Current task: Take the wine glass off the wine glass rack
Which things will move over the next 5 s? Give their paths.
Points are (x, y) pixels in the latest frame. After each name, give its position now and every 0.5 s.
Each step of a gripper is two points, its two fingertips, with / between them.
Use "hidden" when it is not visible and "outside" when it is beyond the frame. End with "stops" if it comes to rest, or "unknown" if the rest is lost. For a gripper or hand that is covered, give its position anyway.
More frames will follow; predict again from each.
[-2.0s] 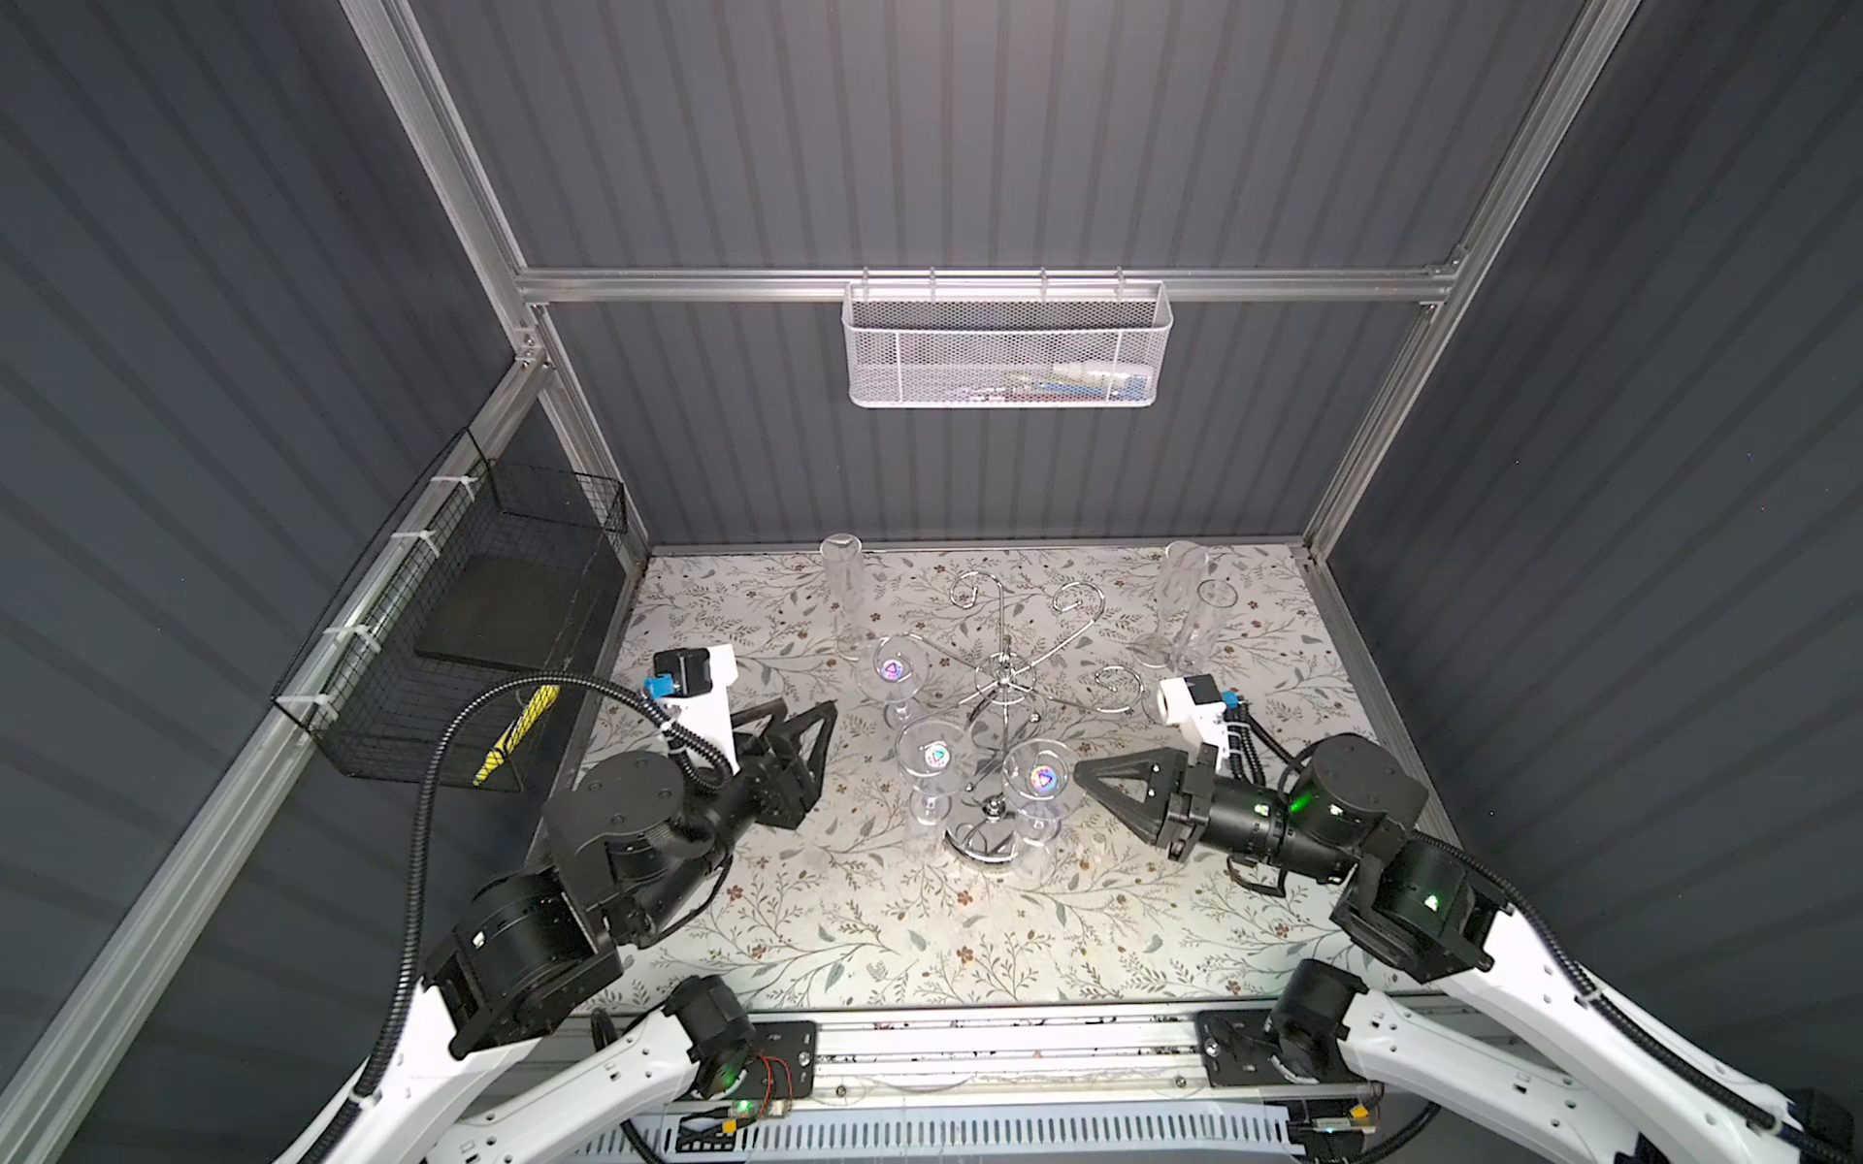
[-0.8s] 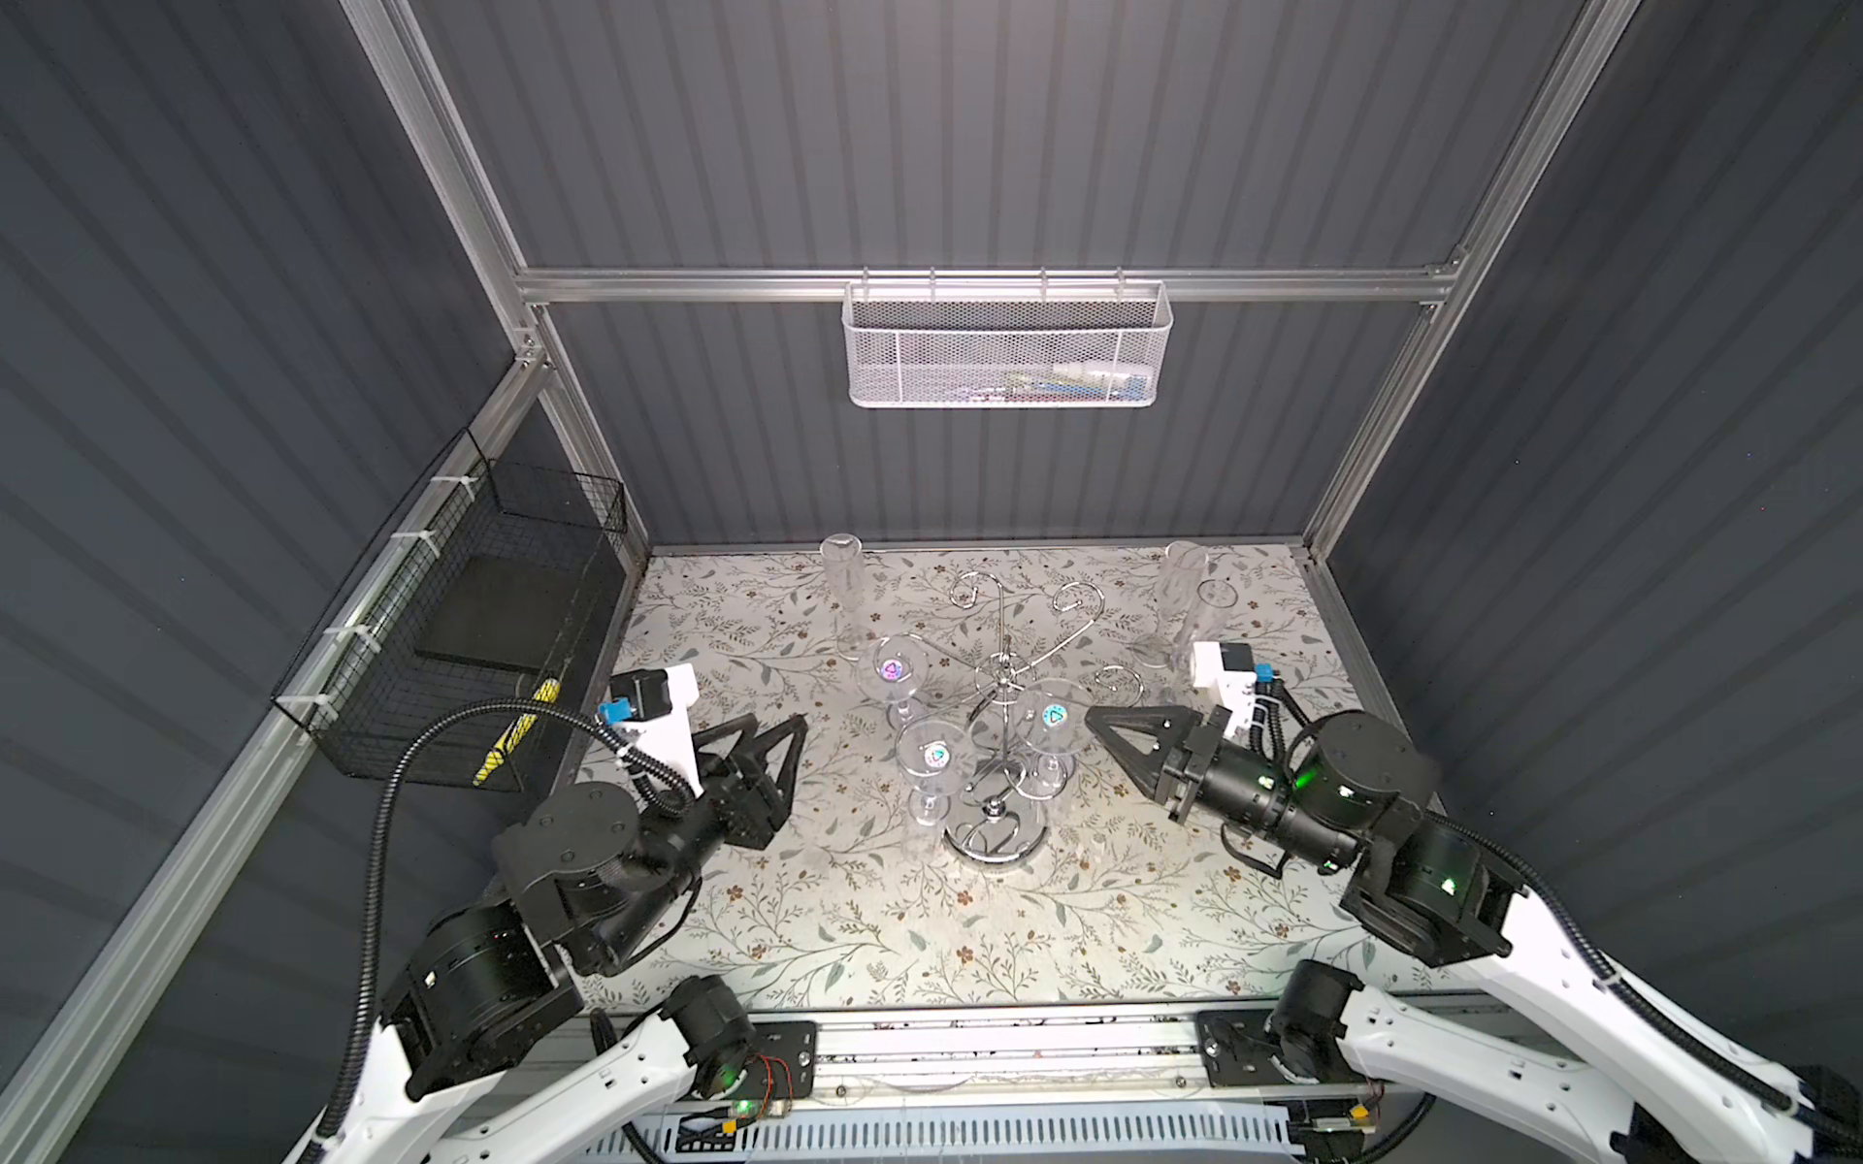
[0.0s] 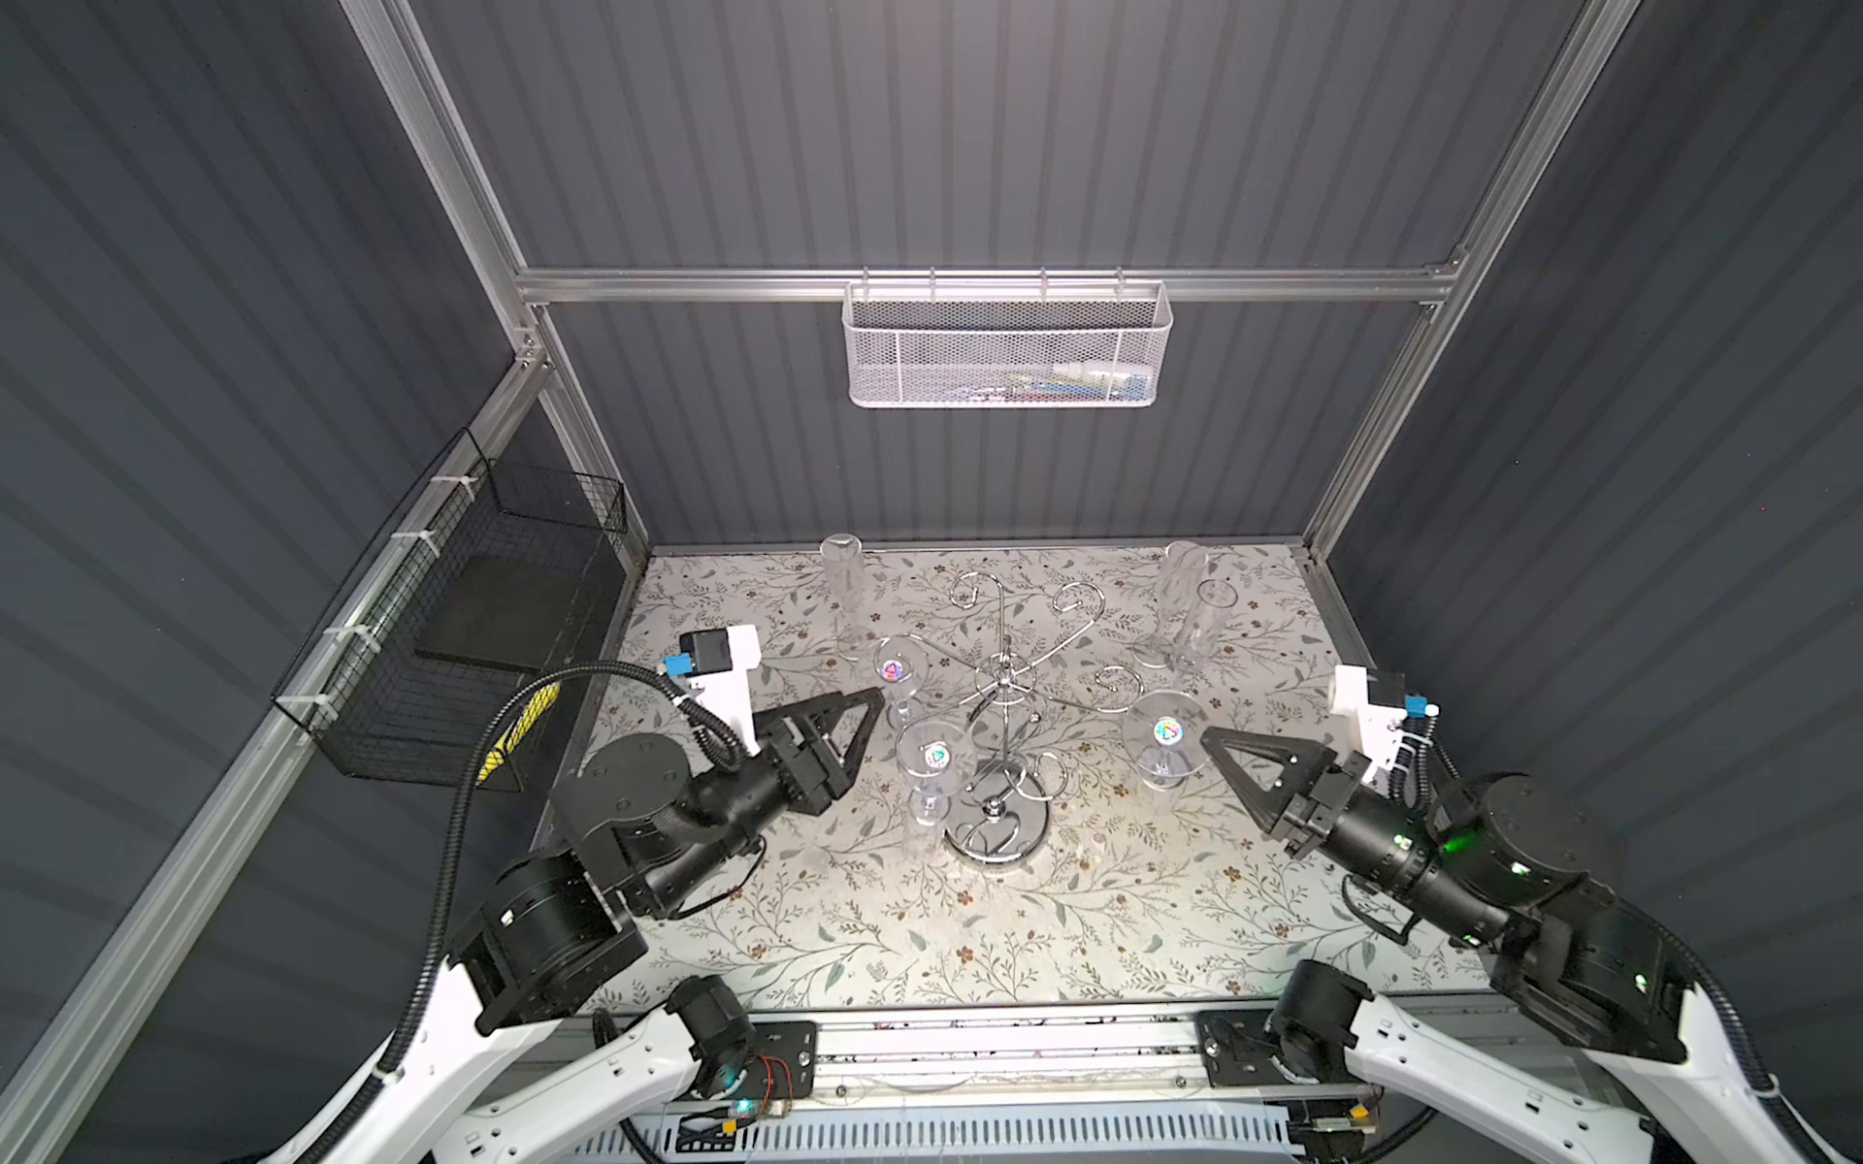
clear wine glass: (1164, 745) (1193, 669) (1132, 590) (1085, 543) (1051, 524) (1047, 509) (1027, 478) (993, 462) (1009, 508) (1028, 513) (1028, 514)
robot's left gripper: (848, 697)/(883, 696) (920, 652)/(945, 642) (984, 595)/(998, 576) (1052, 587)/(1054, 568) (1094, 594)/(1087, 581) (1093, 588)/(1091, 584) (1088, 587)/(1087, 586) (1023, 564)/(1027, 567) (983, 587)/(988, 592) stops
robot's right gripper: (1204, 732)/(1203, 733) (1238, 664)/(1238, 663) (1189, 627)/(1189, 624) (1152, 659)/(1151, 656) (1113, 674)/(1113, 670) (1104, 677)/(1104, 673) (1124, 737)/(1136, 596) (1147, 580)/(1194, 482) (1018, 504)/(1058, 445) (1022, 470)/(1051, 422) (1021, 455)/(1039, 429)

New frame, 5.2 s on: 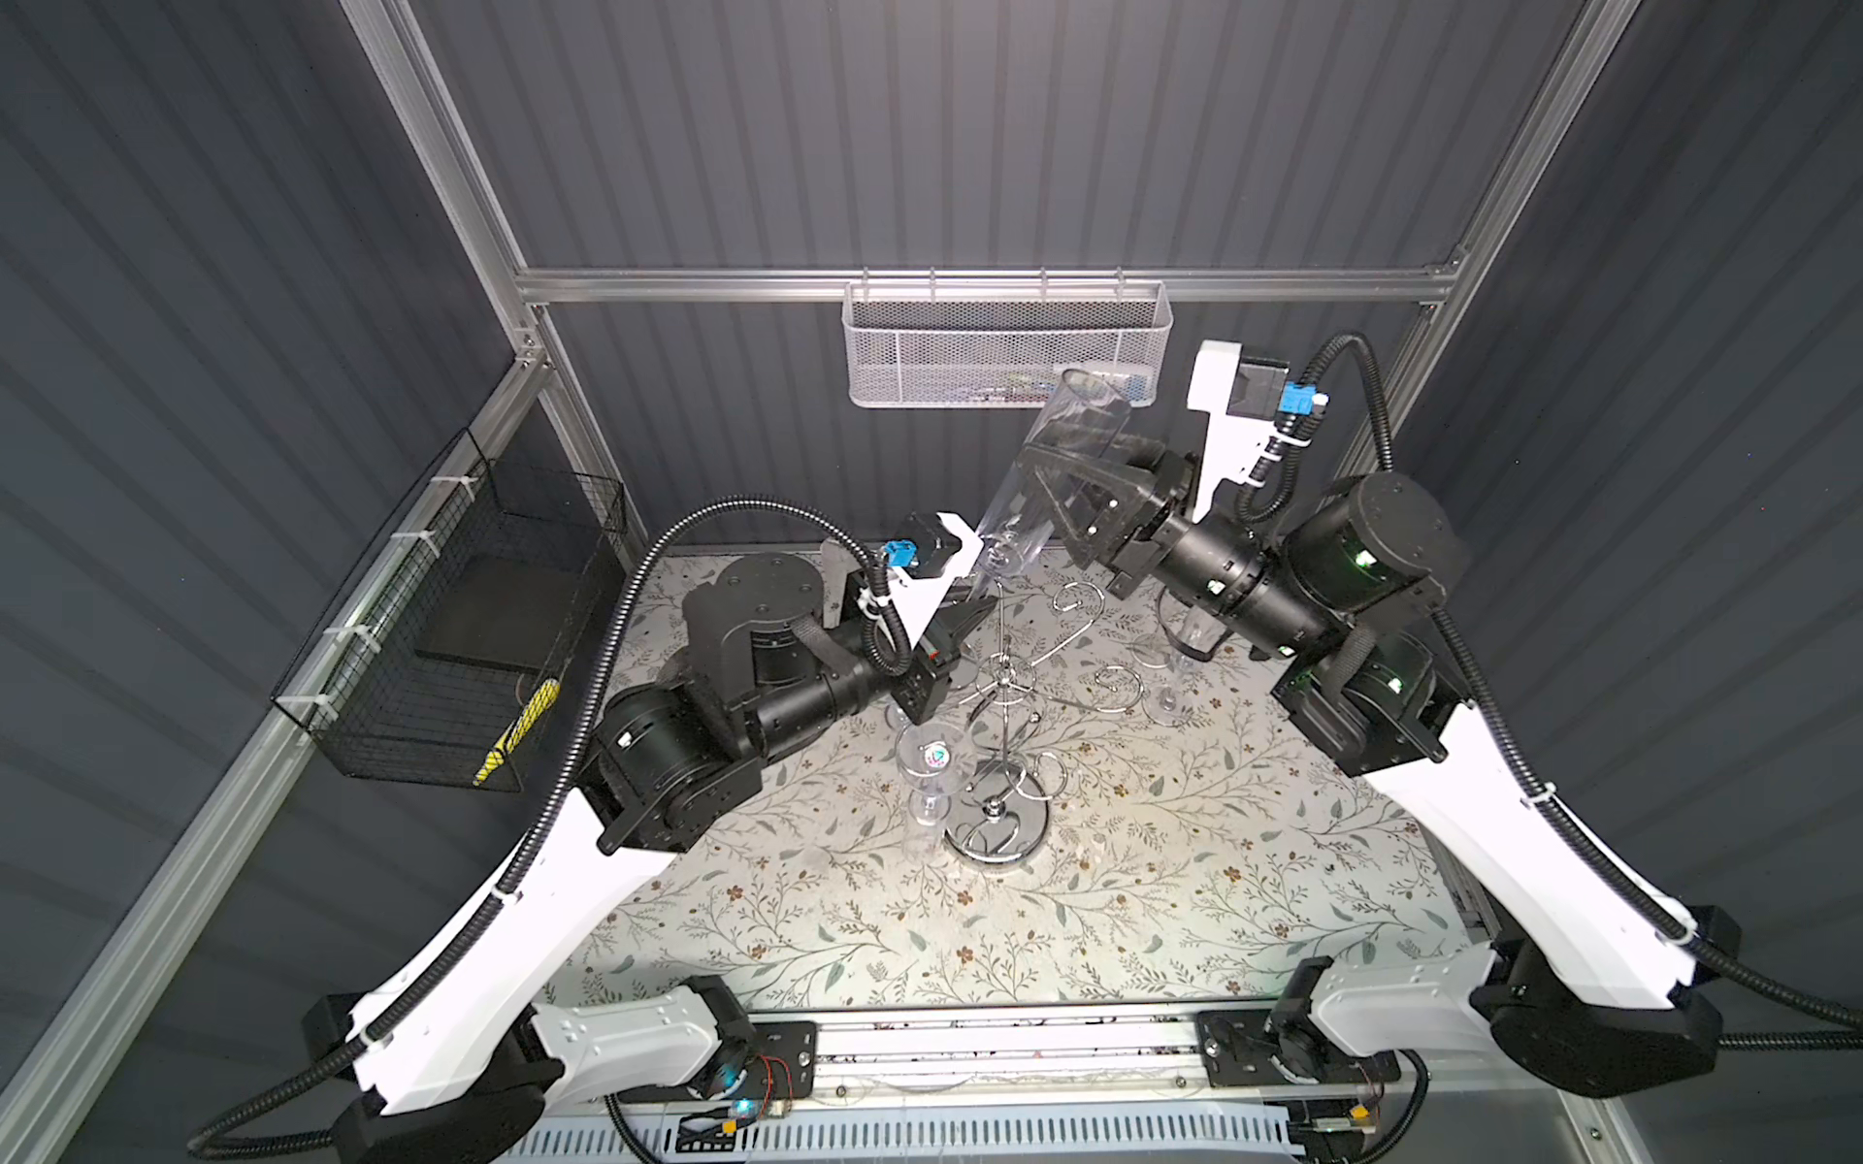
clear wine glass: (1028, 515) (1042, 511) (1111, 481) (1223, 458) (1245, 511) (1205, 549) (1163, 578) (1131, 600) (1112, 616) stops
robot's left gripper: (986, 595)/(991, 600) (949, 571)/(995, 619) (852, 579)/(912, 630) (823, 596)/(886, 640) (836, 620)/(896, 658) (821, 628)/(883, 663) (818, 629)/(879, 662) (838, 627)/(899, 658) stops
robot's right gripper: (1022, 453)/(1040, 428) (1021, 456)/(1040, 429) (1111, 421)/(1141, 389) (1236, 387)/(1279, 365) (1242, 456)/(1282, 444) (1188, 513)/(1223, 502) (1144, 546)/(1174, 535) (1107, 572)/(1135, 561) (1084, 588)/(1112, 576) (1084, 598)/(1114, 590) (1088, 602)/(1125, 595)

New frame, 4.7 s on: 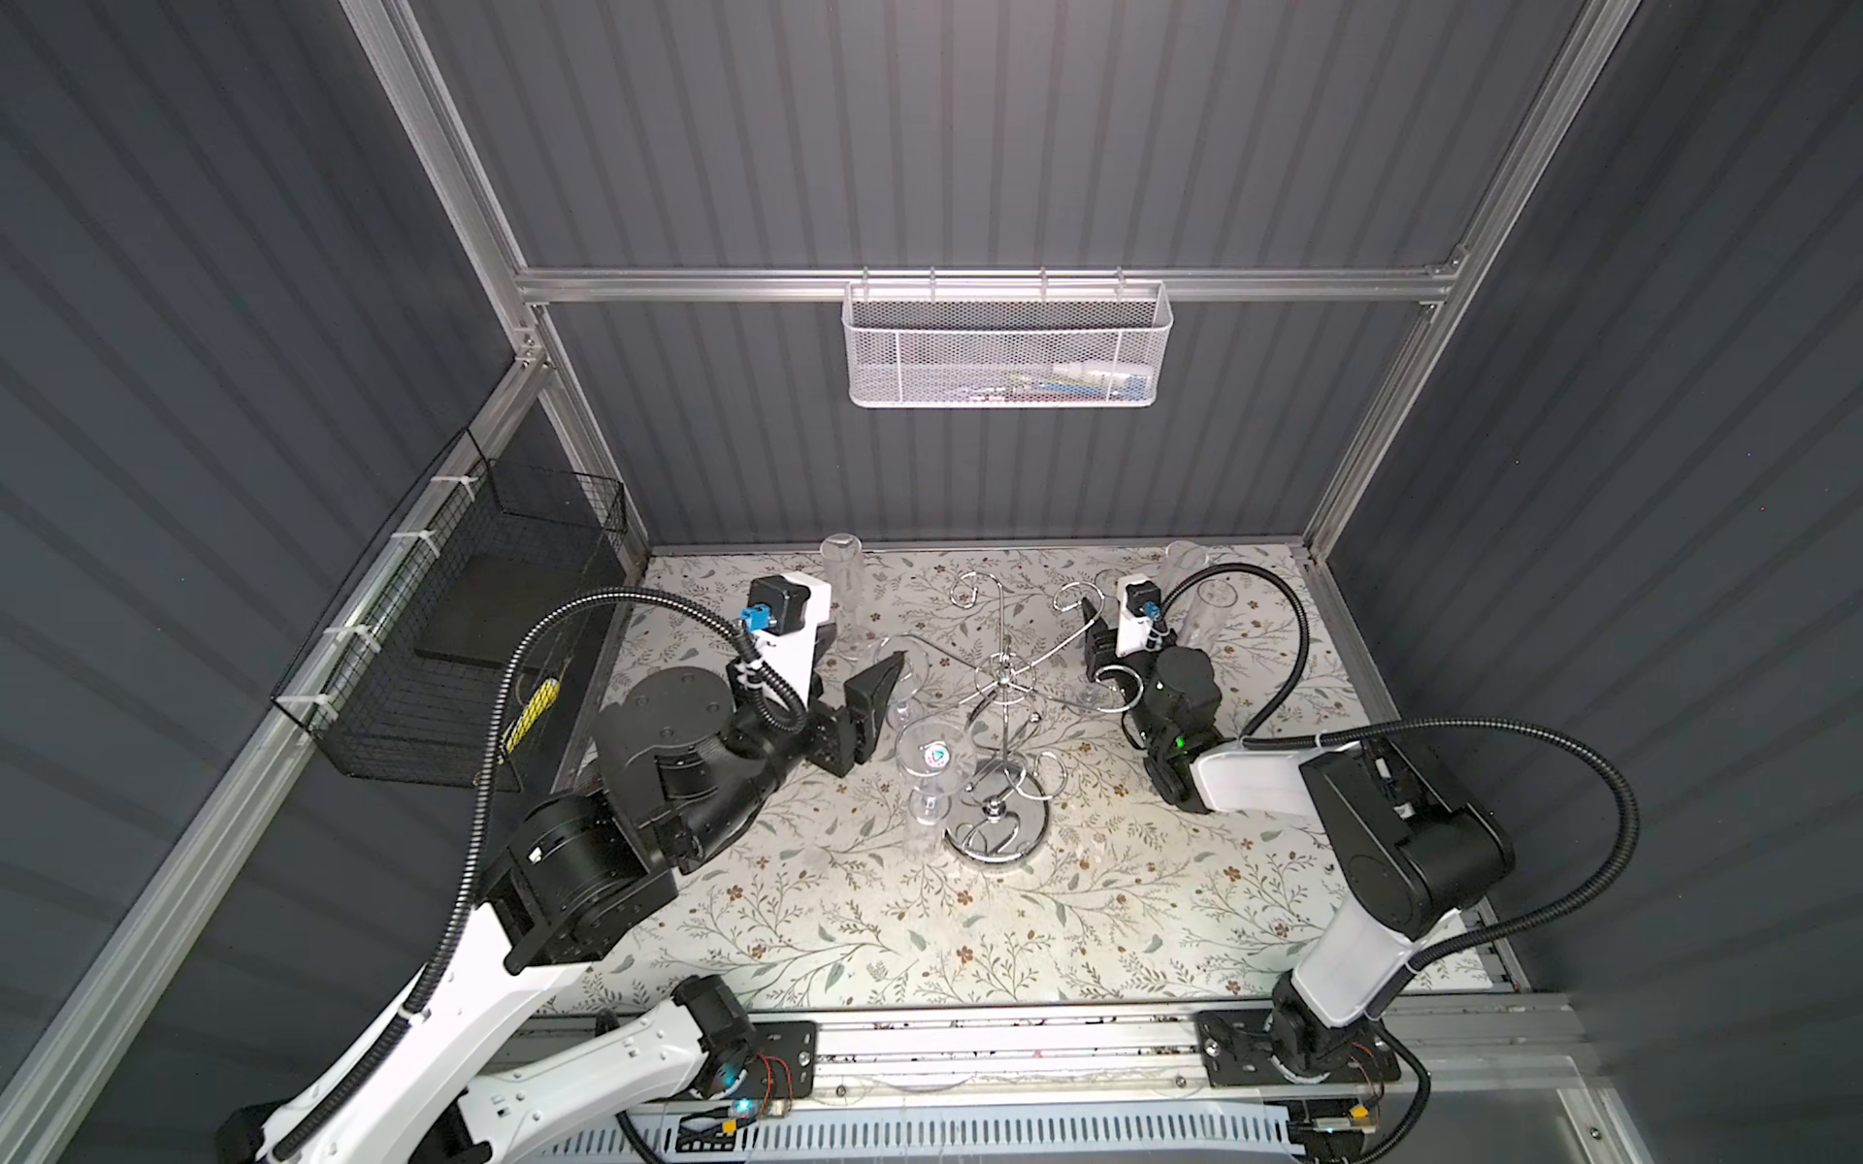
robot's left gripper: (839, 630)/(900, 658) (839, 631)/(900, 658) (838, 633)/(899, 659) (833, 634)/(893, 661) (828, 635)/(889, 661) (820, 635)/(881, 662) (811, 647)/(872, 671) (791, 659)/(853, 680) (783, 680)/(843, 694) (822, 704)/(873, 708) (847, 705)/(894, 703)
robot's right gripper: (1085, 599)/(1116, 592) (1086, 602)/(1132, 594) (1079, 608)/(1149, 598) (1086, 595)/(1159, 584) (1096, 573)/(1172, 561) (1104, 538)/(1187, 521) (1149, 517)/(1241, 495) (1245, 559)/(1348, 547) (1254, 636)/(1337, 641) (1225, 682)/(1289, 688) (1218, 687)/(1278, 694)

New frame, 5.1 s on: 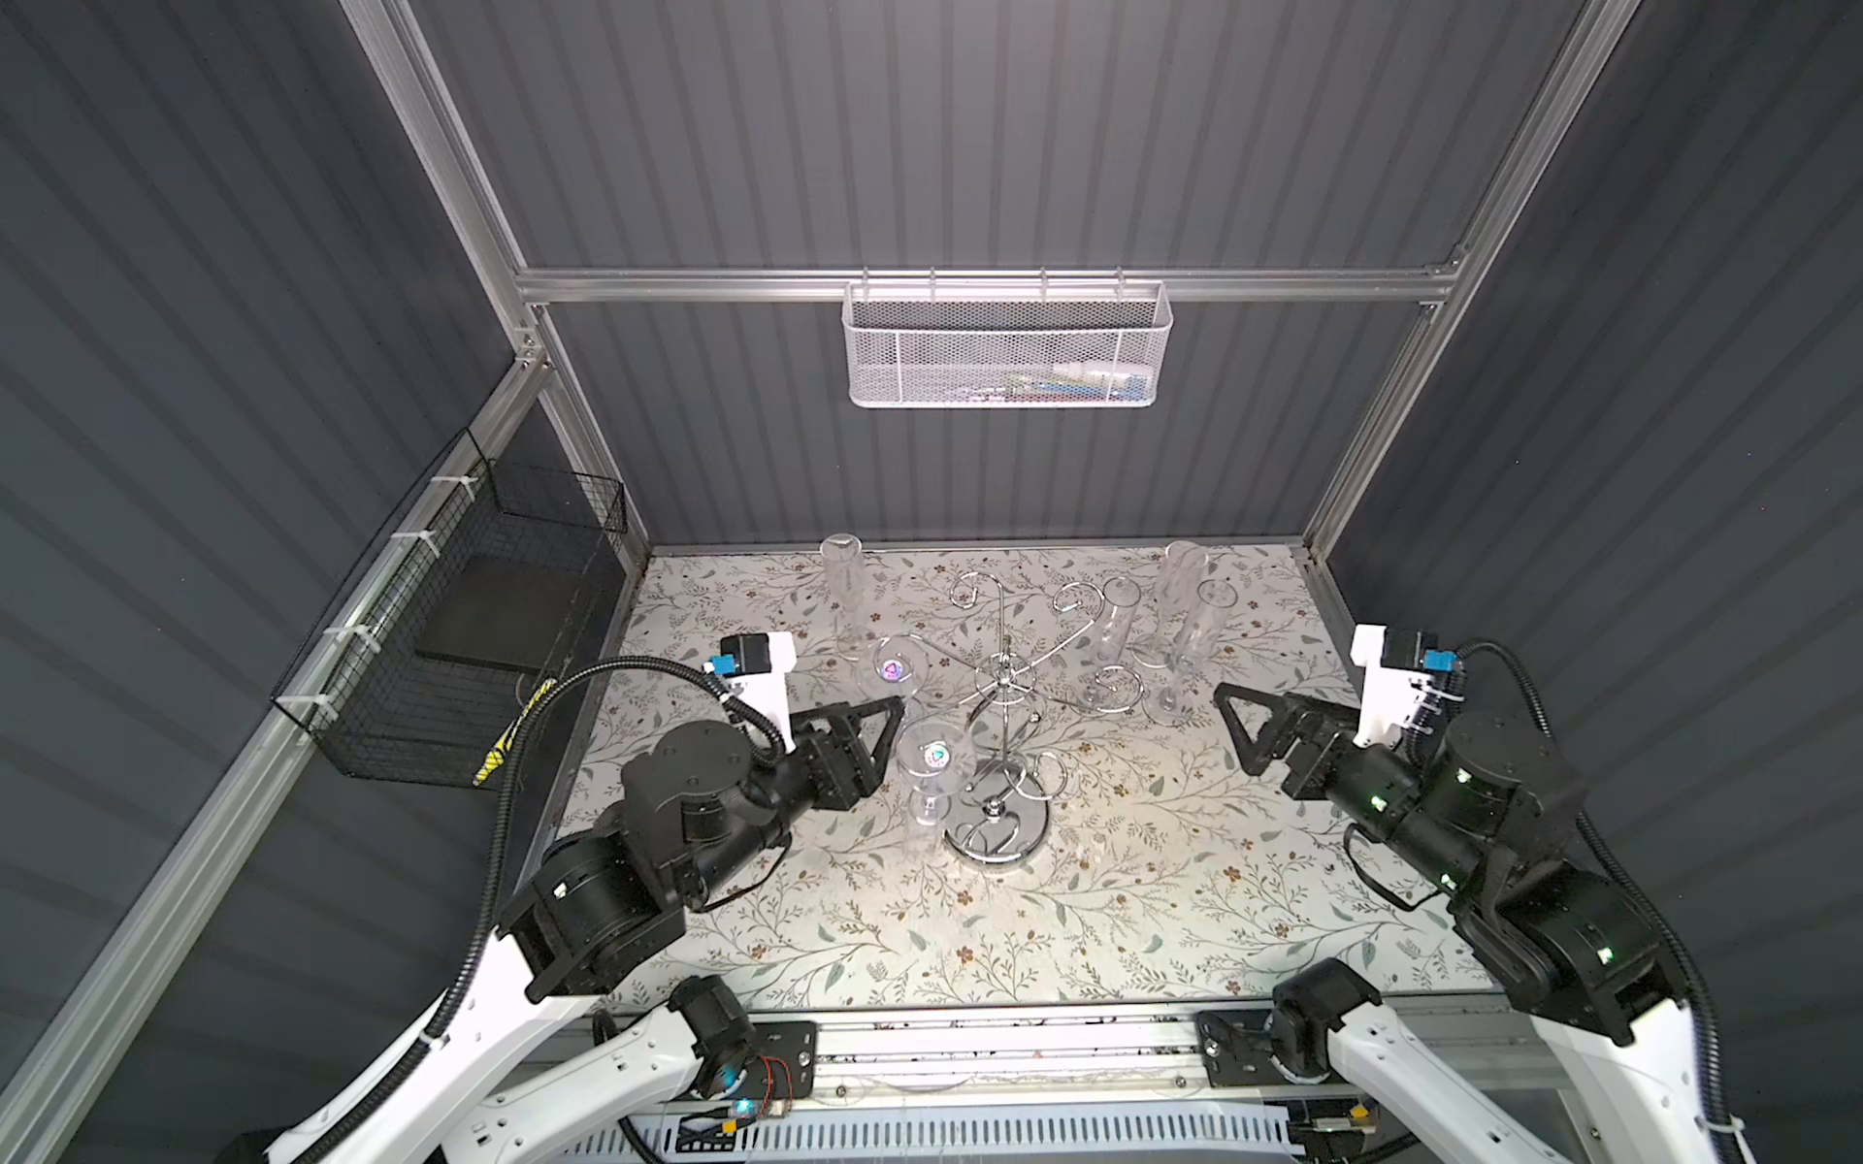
robot's left gripper: (853, 707)/(900, 705) (864, 748)/(897, 740) (908, 798)/(931, 787) (930, 793)/(944, 785) (924, 792)/(928, 788) (928, 789)/(937, 781) (934, 781)/(937, 778) (933, 774)/(934, 772) (932, 752)/(933, 750) (909, 736)/(909, 734) (933, 720)/(934, 718)

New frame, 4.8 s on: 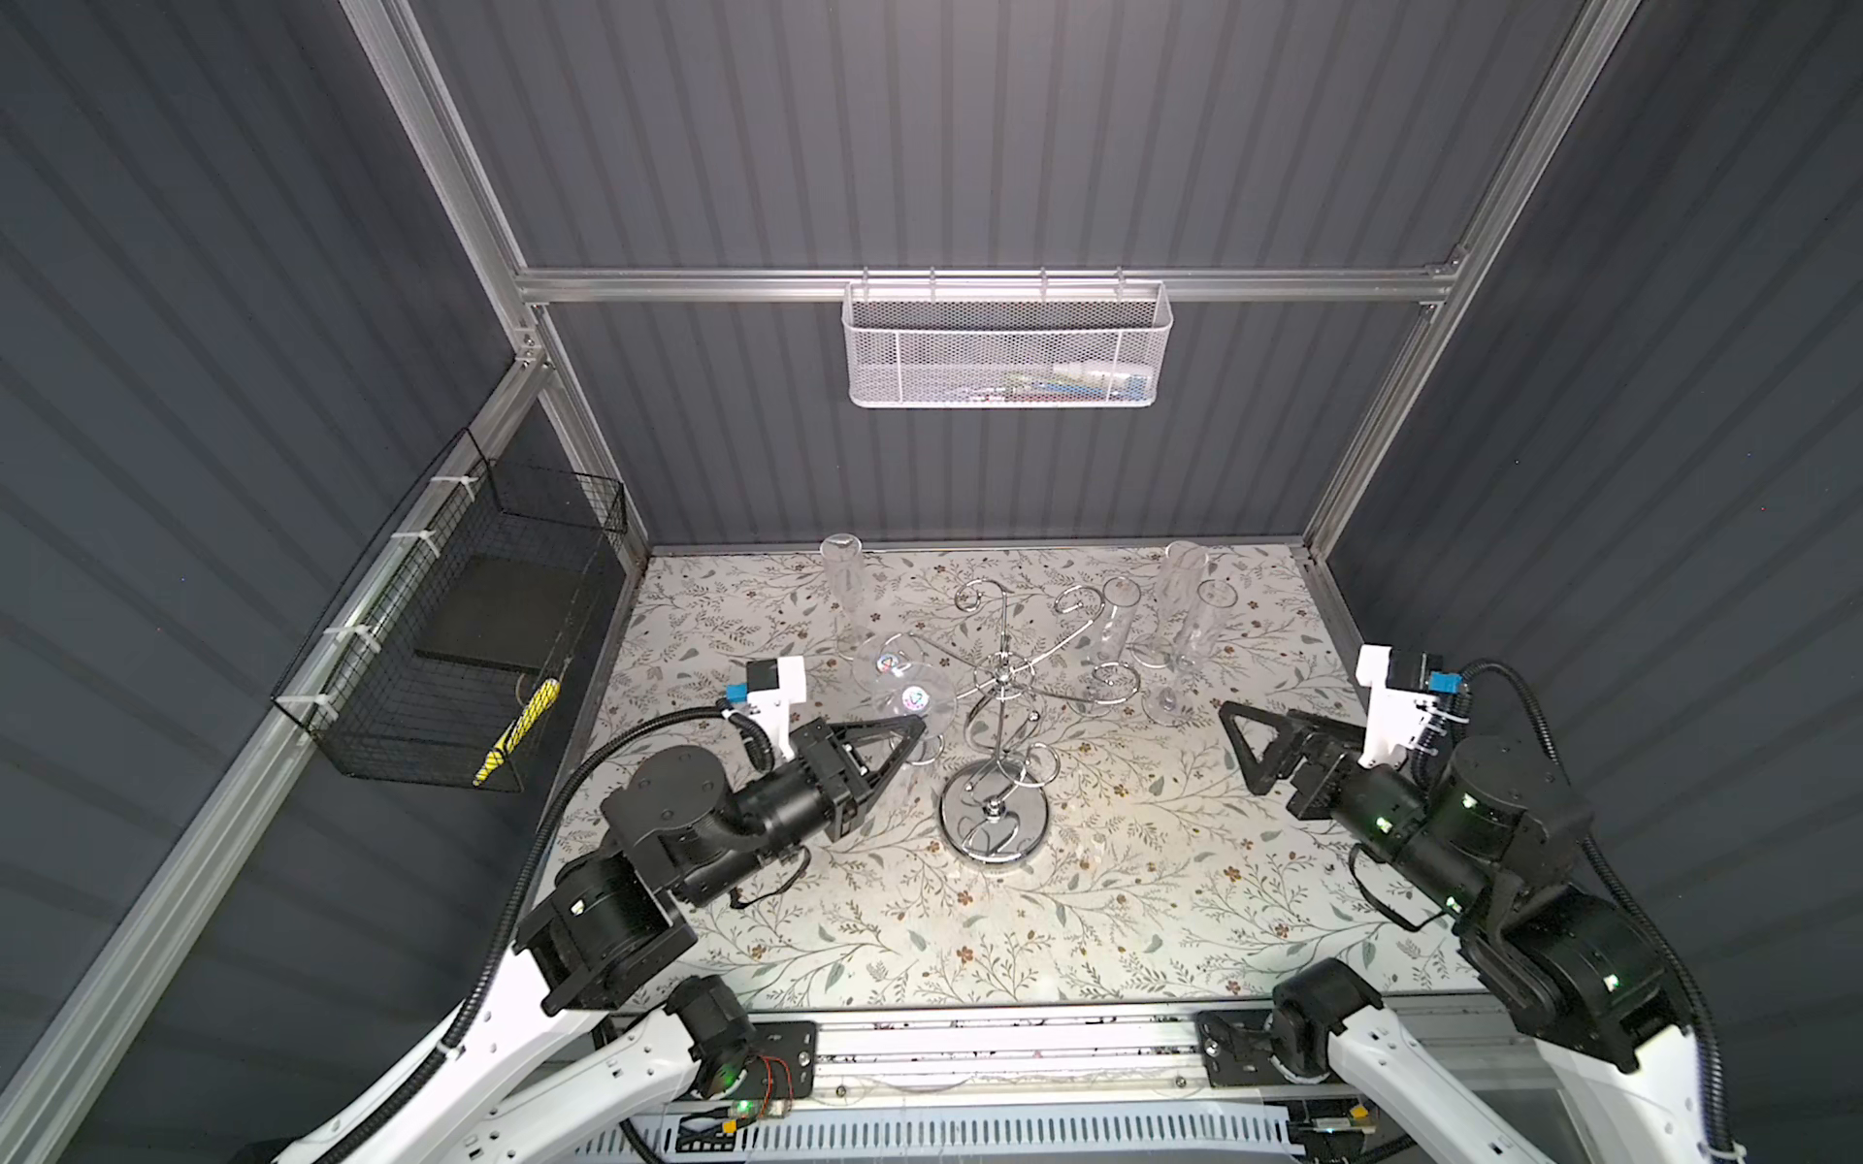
clear wine glass: (937, 739) (957, 746) (974, 765) (924, 790) (839, 759) (812, 635) (917, 517) (993, 512) (1006, 514) (1042, 497) (1116, 490)
robot's left gripper: (922, 725)/(923, 723) (950, 720)/(951, 718) (979, 752)/(980, 750) (949, 818)/(950, 816) (833, 799)/(835, 798) (854, 697)/(858, 699) (963, 648)/(965, 652) (1005, 664)/(1006, 669) (1005, 669)/(1006, 674) (1006, 664)/(1008, 677) (952, 567)/(1017, 667)
robot's right gripper: (1224, 705)/(1283, 712) (1227, 704)/(1286, 711) (1222, 701)/(1282, 708) (1221, 695)/(1281, 703) (1227, 688)/(1285, 694) (1220, 627)/(1267, 629) (1109, 577)/(1132, 576) (1023, 591)/(1036, 589) (1001, 605)/(1008, 604) (1002, 606)/(1003, 606) (1106, 589)/(1108, 588)

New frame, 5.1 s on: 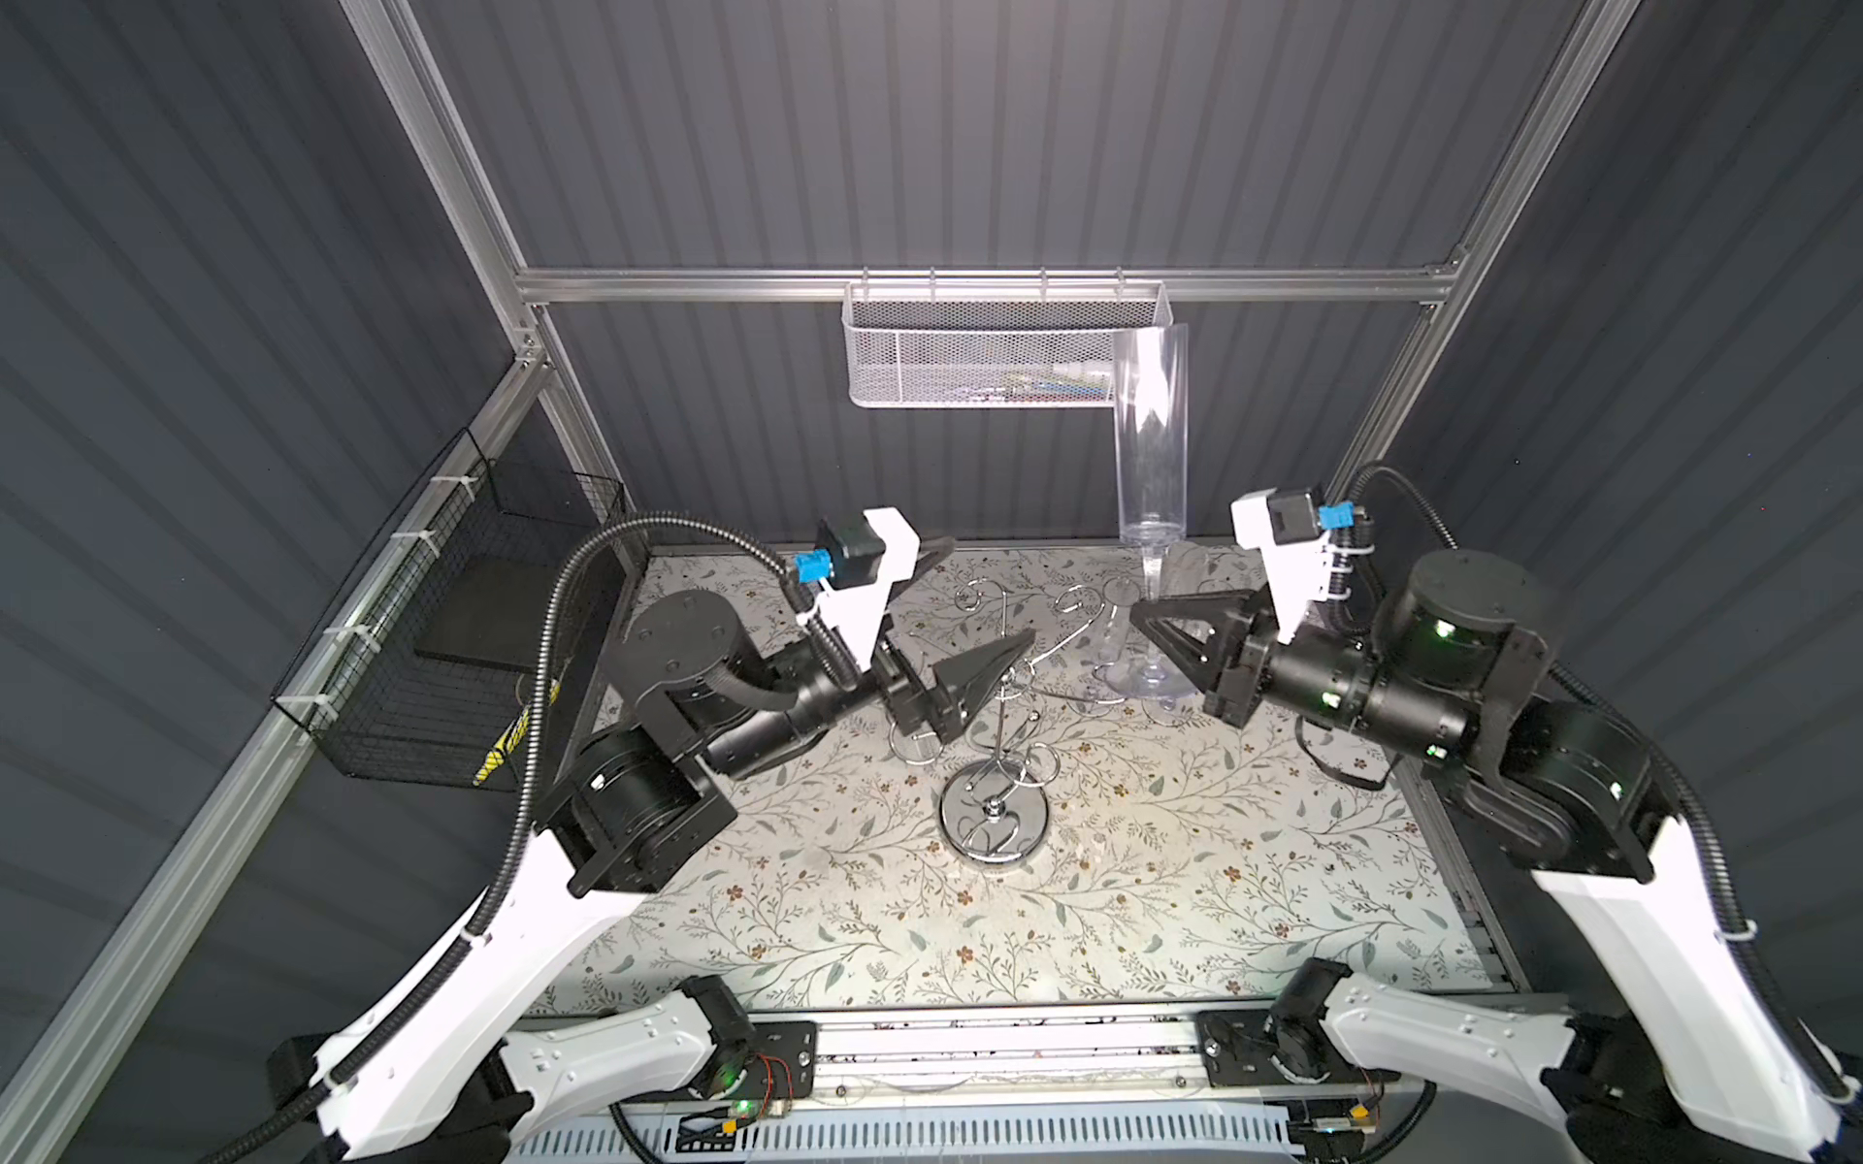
clear wine glass: (1153, 503) (1111, 553) (1078, 592) (1067, 601) (1061, 593) (1015, 519) (925, 453) (805, 455) (772, 520) (768, 570) (777, 599)
robot's left gripper: (958, 545)/(1029, 633) (1028, 497)/(1088, 543) (1027, 485)/(1068, 508) (1054, 494)/(1075, 506) (1051, 490)/(1070, 499) (1007, 424)/(1037, 441) (918, 365)/(964, 387) (744, 366)/(786, 370) (727, 449)/(762, 449) (752, 504)/(784, 507) (755, 539)/(785, 540)
robot's right gripper: (1130, 609)/(1132, 608) (1099, 658)/(1101, 656) (1088, 684)/(1089, 681) (1081, 692)/(1083, 690) (1076, 702)/(1090, 679) (1245, 674)/(1300, 601) (1214, 669)/(1275, 603) (1195, 670)/(1261, 605) (1201, 654)/(1284, 600) (1206, 629)/(1304, 587) (1210, 624)/(1309, 594)

